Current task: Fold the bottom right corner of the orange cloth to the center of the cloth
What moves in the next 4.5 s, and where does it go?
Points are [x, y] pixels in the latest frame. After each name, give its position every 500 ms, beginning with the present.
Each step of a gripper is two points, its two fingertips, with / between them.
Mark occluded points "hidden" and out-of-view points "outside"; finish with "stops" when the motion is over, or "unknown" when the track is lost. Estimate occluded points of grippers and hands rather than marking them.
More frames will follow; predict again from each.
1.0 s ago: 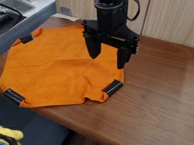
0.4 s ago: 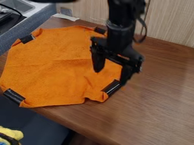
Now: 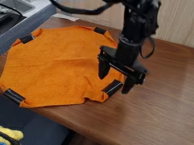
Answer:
orange cloth: [63, 66] [63, 66] [63, 67] [64, 69] [69, 72] [70, 71] [67, 71] [66, 71] stops
black robot gripper: [101, 79]/[124, 94] [97, 86]/[117, 98] [99, 91]/[111, 97] [107, 93]/[112, 96] [115, 86]/[120, 88] [108, 69]/[112, 71] [85, 64]/[89, 65] [66, 68]/[73, 70] [58, 67]/[75, 71] [54, 51]/[75, 58]

